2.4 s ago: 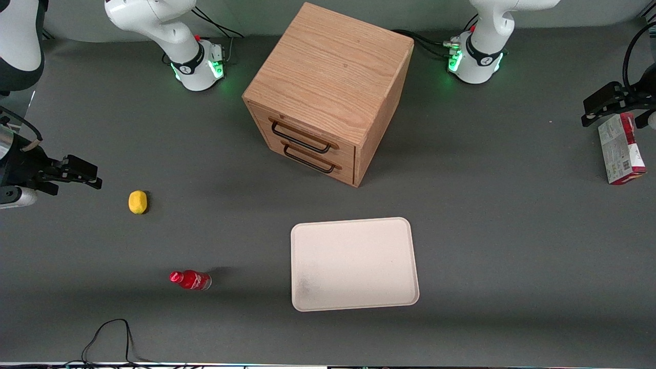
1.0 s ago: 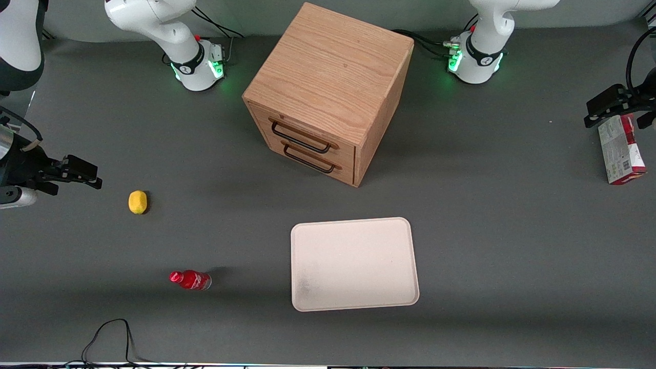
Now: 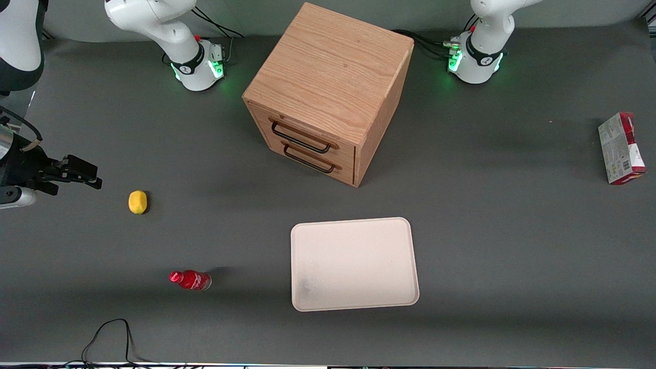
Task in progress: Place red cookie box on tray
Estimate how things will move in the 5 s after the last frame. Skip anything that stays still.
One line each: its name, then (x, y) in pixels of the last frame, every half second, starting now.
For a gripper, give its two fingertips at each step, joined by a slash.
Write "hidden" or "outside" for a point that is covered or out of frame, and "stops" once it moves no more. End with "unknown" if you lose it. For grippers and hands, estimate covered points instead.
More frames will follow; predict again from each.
red cookie box: (622, 149) (622, 149) (622, 149) (622, 149) (622, 149) (622, 149) (622, 149) (627, 147) (652, 139) hidden hidden
gripper: outside outside outside outside (634, 132)/outside (623, 141)/(655, 143) (613, 144)/(641, 146) (628, 147)/(631, 148) outside outside outside

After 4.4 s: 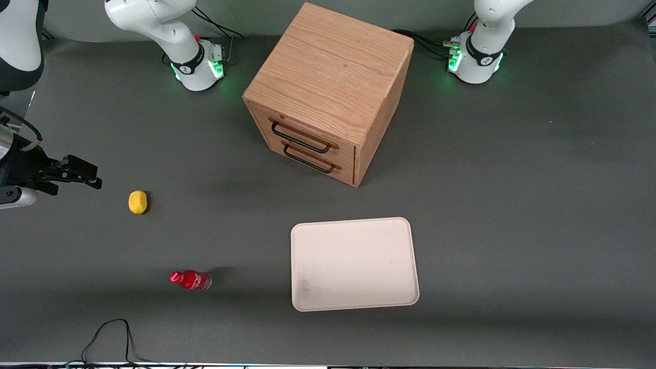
red cookie box: hidden hidden (638, 163) (562, 176) (495, 176) (428, 177) (408, 198) (402, 223) (402, 241) (403, 246) (403, 247)
gripper: outside outside outside (553, 177)/(554, 177) (464, 174)/(465, 174) (417, 177)/(418, 176) (409, 195)/(410, 195) (399, 227)/(400, 227) (401, 244)/(402, 243) (403, 248)/(404, 248) (404, 249)/(405, 249)

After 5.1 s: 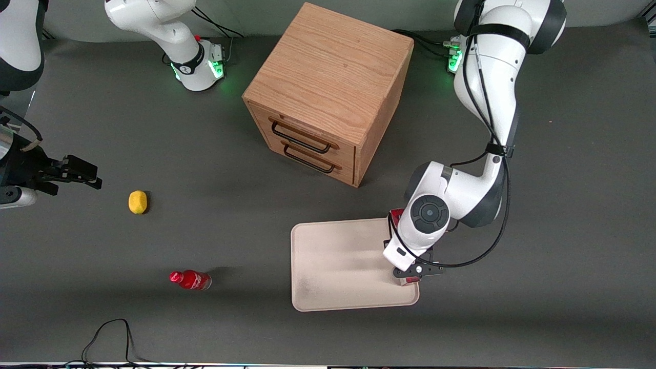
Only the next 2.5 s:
gripper: (403, 249)/(405, 249) (393, 249)/(417, 247) (401, 227)/(436, 224) (455, 167)/(500, 162) (564, 134)/(614, 133) (595, 138)/(644, 136)

